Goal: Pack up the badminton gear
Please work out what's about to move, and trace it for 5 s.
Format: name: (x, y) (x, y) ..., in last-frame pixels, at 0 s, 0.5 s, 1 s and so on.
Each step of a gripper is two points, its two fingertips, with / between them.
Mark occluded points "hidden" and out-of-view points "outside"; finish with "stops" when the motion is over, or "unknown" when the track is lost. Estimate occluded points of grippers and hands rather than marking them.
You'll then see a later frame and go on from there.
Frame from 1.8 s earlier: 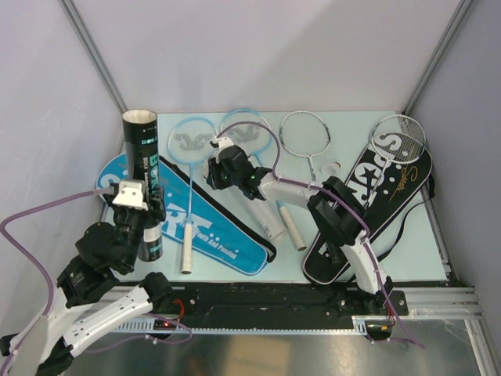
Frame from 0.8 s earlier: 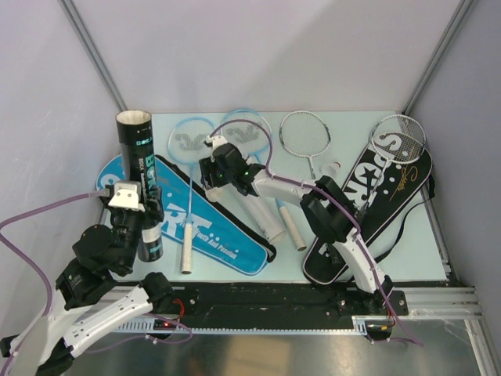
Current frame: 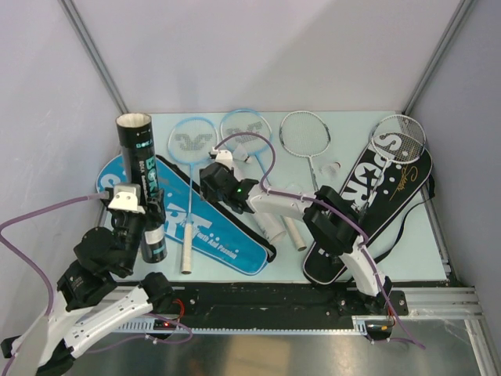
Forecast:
black BOKA shuttlecock tube: (144, 191) (145, 192) (150, 192) (189, 204) (208, 201) (217, 200) stops
white feather shuttlecock: hidden hidden (212, 188) (270, 127) (292, 154) (288, 173) (272, 184) (264, 185) (265, 187) hidden hidden
robot's left gripper: (138, 184)/(162, 187) (138, 185)/(163, 187) (144, 185)/(168, 189) (185, 193)/(202, 209) (202, 195)/(215, 213) (207, 195)/(217, 214) (208, 195)/(217, 214) (204, 195)/(214, 214) (206, 195)/(215, 214) stops
robot's right gripper: (203, 192)/(218, 190) (204, 192)/(212, 192) (213, 192)/(213, 192) (276, 137)/(276, 137) (306, 165)/(306, 165) (300, 186)/(300, 186) (279, 193)/(279, 193) (267, 196)/(267, 196) (274, 195)/(274, 195) (266, 199)/(266, 199) (258, 200)/(258, 199)

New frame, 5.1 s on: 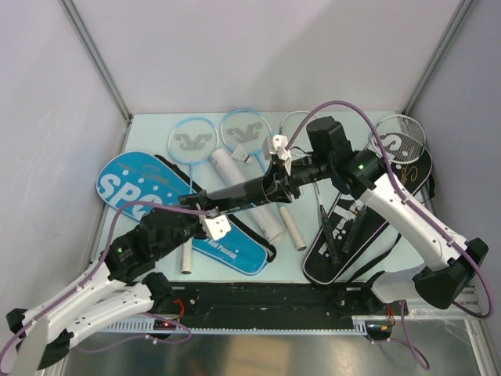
black BOKA shuttlecock tube: (218, 201) (221, 194) (228, 177) (231, 164) (233, 165) (251, 152) (277, 133) (288, 132) (288, 134) (288, 135) (287, 139)
robot's left gripper: (208, 194)/(217, 213) (213, 188)/(226, 207) (231, 169)/(247, 184) (236, 159)/(251, 173) (225, 161)/(245, 177) (203, 164)/(226, 176) (197, 164)/(226, 169) (142, 185)/(164, 167) (115, 241)/(121, 215) (118, 259)/(121, 233) (126, 251)/(128, 238)
robot's right gripper: (257, 200)/(256, 191) (277, 191)/(288, 161) (258, 197)/(271, 177) (230, 209)/(238, 187) (230, 218)/(232, 200) (245, 201)/(246, 188) (264, 172)/(269, 165) (274, 171)/(281, 163) (274, 174)/(281, 166) (272, 177)/(280, 168) (273, 179)/(281, 171)

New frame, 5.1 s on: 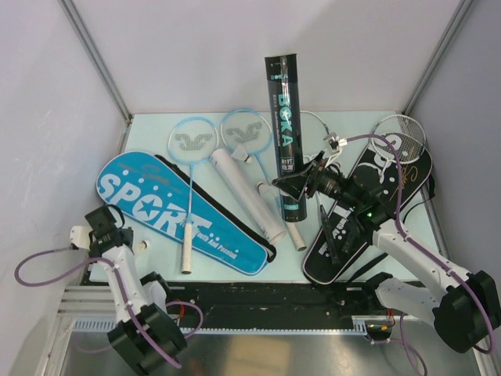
black BOKA shuttlecock tube: (287, 139) (281, 151) (275, 163) (268, 177) (263, 185) (261, 186) (259, 188) stops
white feather shuttlecock: (140, 248) (145, 223) (150, 197) (162, 176) (180, 172) (195, 172) (205, 172) hidden hidden hidden hidden
robot's left gripper: (126, 245)/(126, 240) (121, 234)/(121, 234) (117, 193)/(117, 193) (158, 166)/(158, 166) (172, 152)/(172, 152) (190, 159)/(190, 159) (209, 168)/(209, 168) (219, 169)/(219, 169) (212, 167)/(219, 163) (196, 156)/(207, 152) (186, 156)/(204, 152)
robot's right gripper: (273, 180)/(281, 172) (274, 184)/(282, 176) (276, 195)/(286, 183) (282, 207)/(291, 189) (287, 207)/(293, 186) (286, 207)/(292, 186) (283, 207)/(289, 186) (280, 211)/(286, 190) (279, 214)/(285, 194) (275, 211)/(281, 190) (274, 213)/(280, 192)

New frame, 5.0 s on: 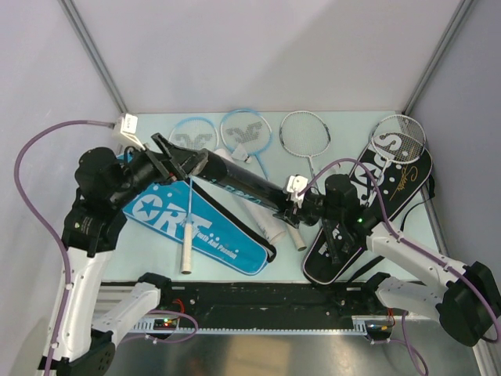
black BOKA shuttlecock tube: (255, 188) (257, 170) (255, 153) (242, 161) (236, 168) (234, 171) (230, 177) (219, 190) (213, 197) (210, 202) (211, 202)
robot's left gripper: (187, 156)/(204, 153) (173, 154)/(196, 159) (210, 155)/(227, 166) (232, 150)/(246, 163) (237, 154)/(247, 164) (239, 159)/(246, 167) (236, 162)/(244, 168) (219, 179)/(232, 186) (207, 184)/(222, 193) (211, 190)/(224, 201) (211, 191)/(225, 201)
robot's right gripper: (274, 213)/(280, 192) (268, 202)/(277, 186) (245, 193)/(253, 180) (231, 207)/(234, 195) (229, 213)/(230, 200) (228, 215)/(231, 202) (243, 216)/(252, 203) (280, 198)/(295, 197) (311, 188)/(319, 190) (303, 182)/(309, 182) (301, 188)/(307, 188)

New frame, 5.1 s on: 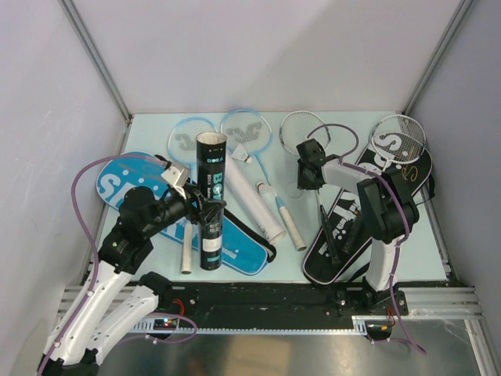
black BOKA shuttlecock tube: (211, 202) (216, 206) (218, 203) (220, 199) (222, 196) (222, 197) (222, 196) (221, 196) (221, 197) (219, 199) (215, 200)
clear round tube lid: (294, 190) hidden hidden hidden (277, 172) (272, 179) (268, 177) (266, 177) (266, 179) (260, 179) (254, 178)
robot's left gripper: (211, 191)/(225, 201) (217, 194)/(230, 205) (223, 200)/(235, 215) (213, 191)/(225, 209) (219, 187)/(228, 206) (219, 186)/(228, 206) (217, 186)/(226, 205) (215, 187)/(225, 206) (216, 189)/(226, 208) (212, 196)/(221, 214) (211, 197)/(222, 214)
robot's right gripper: (301, 188)/(307, 188) (304, 186)/(304, 186) (299, 148)/(299, 148) (291, 153)/(291, 153) (281, 169)/(281, 169) (276, 175)/(276, 175) (272, 172)/(272, 172) (269, 172)/(270, 171) (264, 175)/(270, 172) (251, 175)/(257, 174) (248, 173)/(252, 173)

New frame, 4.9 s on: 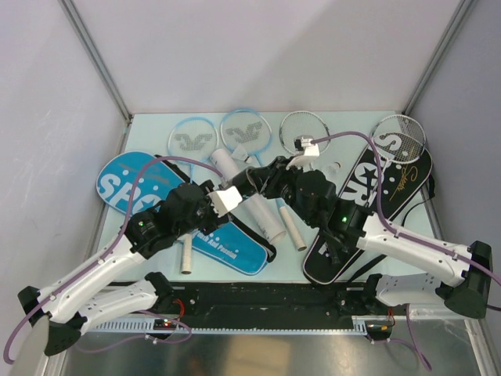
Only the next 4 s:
black BOKA shuttlecock tube: (215, 201) (216, 197) (216, 194) (218, 187) (229, 165) (238, 164) (249, 156) (267, 146) (285, 167)
clear round tube lid: (254, 179) (255, 170) (255, 160) (251, 144) (229, 102) (220, 90) (225, 83) (239, 77) (267, 115)
robot's left gripper: (211, 197)/(222, 215) (208, 195)/(220, 213) (203, 197)/(215, 214) (217, 176)/(232, 192) (228, 153)/(247, 165) (243, 153)/(258, 162) (230, 153)/(251, 165) (217, 163)/(243, 175) (192, 173)/(220, 176)
robot's right gripper: (248, 172)/(253, 172) (238, 174)/(241, 175) (236, 172)/(239, 173) (276, 153)/(291, 155) (254, 196)/(270, 181) (238, 211)/(245, 192) (242, 199)/(246, 185) (269, 165)/(278, 162) (281, 182)/(296, 183)

